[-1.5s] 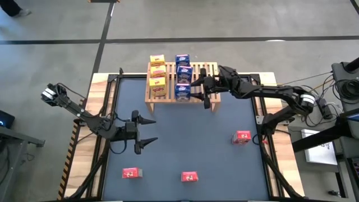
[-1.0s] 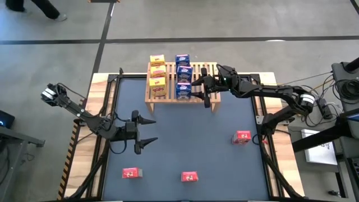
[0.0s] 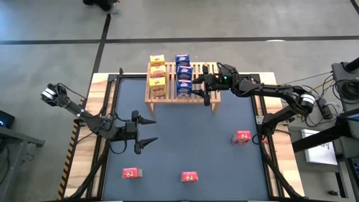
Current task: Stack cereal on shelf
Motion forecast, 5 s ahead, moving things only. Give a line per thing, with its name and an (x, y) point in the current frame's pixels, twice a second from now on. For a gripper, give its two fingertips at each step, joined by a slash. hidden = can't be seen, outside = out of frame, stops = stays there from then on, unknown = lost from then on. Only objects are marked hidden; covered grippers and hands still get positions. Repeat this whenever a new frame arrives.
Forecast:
robot's left gripper: (156, 123)/(158, 137) (156, 123)/(158, 137) (156, 123)/(158, 138) (156, 123)/(158, 138) (156, 129)/(156, 144) (151, 148)/(148, 162) (147, 154)/(144, 169) (133, 165)/(131, 180) (128, 163)/(129, 178) (128, 164)/(129, 176) (129, 166)/(130, 174)
robot's right gripper: (189, 90)/(188, 83) (189, 91)/(189, 83) (192, 93)/(192, 82) (202, 102)/(201, 92) (204, 117)/(203, 107) (205, 128)/(203, 117) (206, 134)/(205, 123) (208, 139)/(206, 128) stops

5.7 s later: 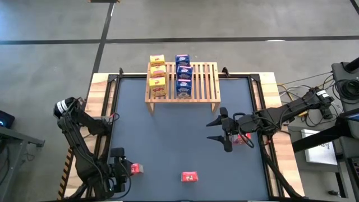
red cereal box: (133, 169) (133, 169) (133, 169) (133, 169) (137, 166) (141, 162) (151, 150) (159, 148) stops
robot's left gripper: (133, 165)/(133, 173) (133, 165)/(133, 173) (133, 165)/(133, 174) (132, 164)/(133, 174) (132, 166)/(132, 172) (138, 158)/(138, 165) (147, 147)/(147, 154) (154, 144)/(155, 151) stops
robot's right gripper: (207, 137)/(206, 127) (207, 137)/(206, 127) (207, 137)/(206, 127) (207, 137)/(206, 127) (207, 137)/(206, 127) (198, 142)/(196, 131) (182, 149)/(181, 138) (171, 152)/(171, 142) (167, 153)/(167, 139) (167, 152)/(167, 138) (167, 150)/(167, 141)

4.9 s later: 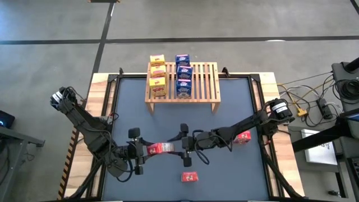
red cereal box: (160, 148) (161, 148) (164, 145) (175, 135) (201, 110) (211, 87) (209, 68) (208, 65) stops
robot's left gripper: (156, 145)/(157, 153) (156, 144)/(157, 155) (153, 139)/(155, 152) (153, 146)/(153, 160) (149, 144)/(147, 157) (156, 127)/(154, 139) (160, 107)/(159, 119) (160, 103)/(159, 115) (161, 102)/(161, 113) stops
robot's right gripper: (167, 151)/(167, 141) (168, 150)/(167, 142) (170, 150)/(169, 142) (182, 139)/(181, 131) (206, 118)/(206, 111) (214, 94)/(215, 87) (214, 75)/(215, 69) (214, 69)/(214, 64) (211, 67)/(211, 62) (212, 69)/(212, 64) (211, 70)/(211, 65)

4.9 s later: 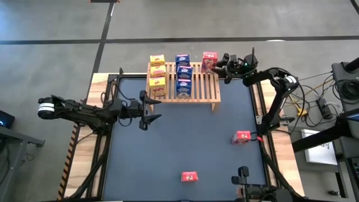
robot's left gripper: (162, 102)/(162, 114) (163, 102)/(163, 113) (163, 102)/(163, 113) (163, 102)/(163, 113) (163, 102)/(163, 113) (163, 102)/(163, 113) (163, 102)/(163, 113) (167, 105)/(166, 116) (176, 130)/(174, 142) (180, 148)/(177, 159) (178, 159)/(176, 169)
robot's right gripper: (212, 69)/(212, 64) (211, 70)/(210, 65) (210, 70)/(210, 64) (210, 70)/(210, 64) (212, 68)/(212, 62) (216, 69)/(215, 64) (219, 79)/(219, 73) (217, 101)/(216, 94) (216, 124)/(213, 116) (212, 133)/(209, 125) (209, 134)/(207, 126)

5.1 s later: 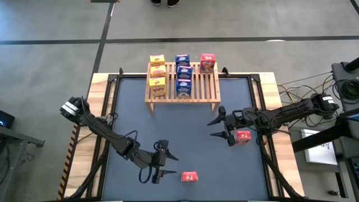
red cereal box: (190, 177) (190, 177) (190, 177) (190, 177) (190, 177) (190, 177) (189, 177) (189, 164) (192, 142) (194, 132) (195, 129)
robot's left gripper: (179, 160)/(177, 171) (183, 169)/(180, 180) (181, 168)/(178, 182) (185, 170)/(182, 185) (187, 171)/(184, 186) (188, 173)/(186, 186) (188, 175)/(187, 183) (190, 165)/(189, 173) (191, 136)/(192, 144) (193, 128)/(194, 136) (194, 125)/(195, 132)

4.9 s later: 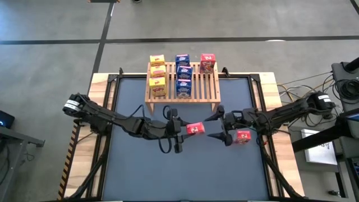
red cereal box: (195, 129) (195, 129) (194, 129) (194, 130) (194, 130) (194, 130) (194, 130) (206, 111) (215, 92) (214, 84) (211, 80)
robot's left gripper: (194, 125)/(195, 132) (194, 125)/(195, 132) (193, 126)/(195, 133) (193, 126)/(194, 133) (192, 126)/(194, 134) (192, 126)/(193, 134) (190, 124)/(192, 136) (177, 123)/(179, 136) (167, 123)/(167, 136) (164, 122)/(164, 135) (164, 122)/(164, 135)
robot's right gripper: (207, 134)/(204, 121) (200, 136)/(197, 123) (194, 138)/(191, 126) (195, 138)/(193, 125) (195, 137)/(193, 128) (195, 136)/(194, 129) (196, 136)/(194, 129) (205, 117)/(205, 110) (215, 96)/(215, 90) (215, 88)/(214, 82) (210, 84)/(209, 78)

